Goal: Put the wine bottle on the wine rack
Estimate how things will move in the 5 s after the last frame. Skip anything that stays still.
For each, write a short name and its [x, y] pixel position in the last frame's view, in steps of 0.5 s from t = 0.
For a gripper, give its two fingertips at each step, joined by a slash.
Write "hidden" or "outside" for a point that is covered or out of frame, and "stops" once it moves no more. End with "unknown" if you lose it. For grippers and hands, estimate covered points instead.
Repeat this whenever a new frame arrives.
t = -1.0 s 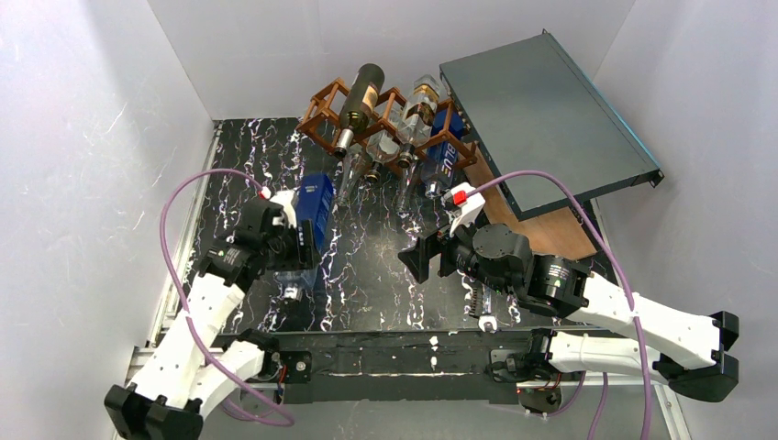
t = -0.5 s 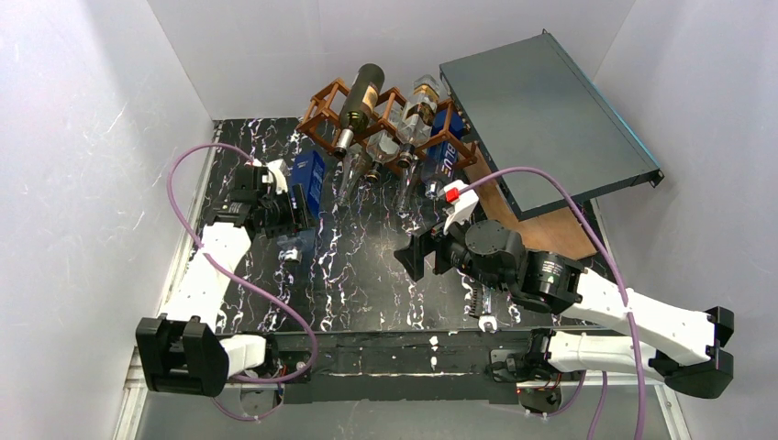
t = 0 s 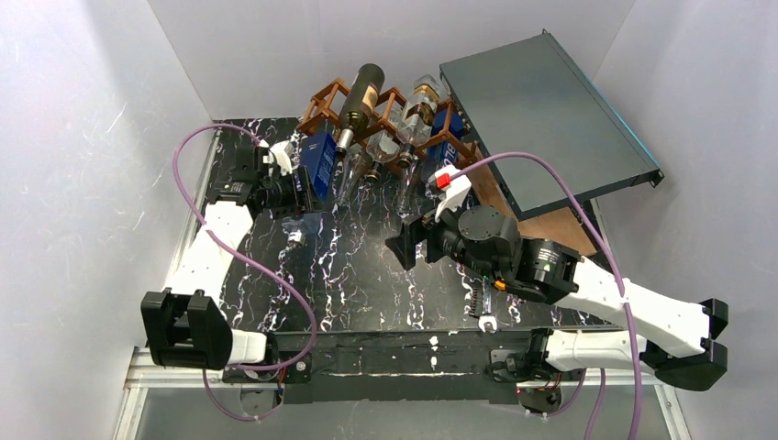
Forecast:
blue square glass bottle: [310, 182] [313, 174] [316, 165] [319, 157] [323, 149] [327, 140] [330, 133] [332, 127] stops
left gripper: [320, 207]/[310, 174] [323, 198]/[311, 166] [326, 190]/[312, 158] [330, 181]/[313, 149] [331, 172]/[314, 142] [333, 161]/[315, 132] [334, 154]/[315, 126] [334, 148]/[315, 120] [334, 146]/[312, 117] [334, 147]/[308, 116] [331, 157]/[307, 126]
right gripper: [405, 267]/[385, 242] [400, 262]/[381, 236] [395, 257]/[378, 232] [391, 252]/[375, 227] [394, 238]/[380, 213] [400, 221]/[388, 199] [404, 212]/[393, 189] [406, 206]/[396, 183] stops

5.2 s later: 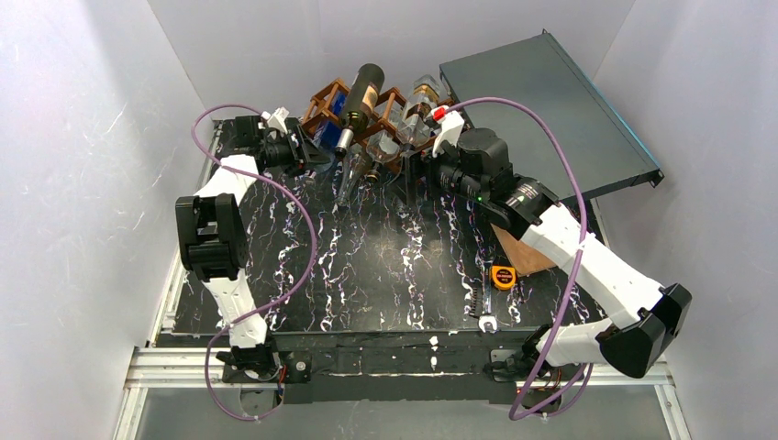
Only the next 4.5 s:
left gripper: [329, 162]/[306, 130] [331, 157]/[307, 127] [332, 153]/[308, 124] [333, 149]/[309, 121] [331, 156]/[308, 125] [327, 170]/[305, 136] [361, 191]/[330, 159] [315, 196]/[276, 161] [294, 197]/[250, 161] [292, 196]/[247, 159]
right gripper: [408, 204]/[399, 181] [408, 204]/[399, 181] [408, 204]/[399, 181] [408, 204]/[399, 181] [410, 204]/[400, 181] [430, 198]/[420, 173] [507, 185]/[494, 144] [554, 188]/[545, 137] [572, 190]/[565, 134] [571, 188]/[564, 134]

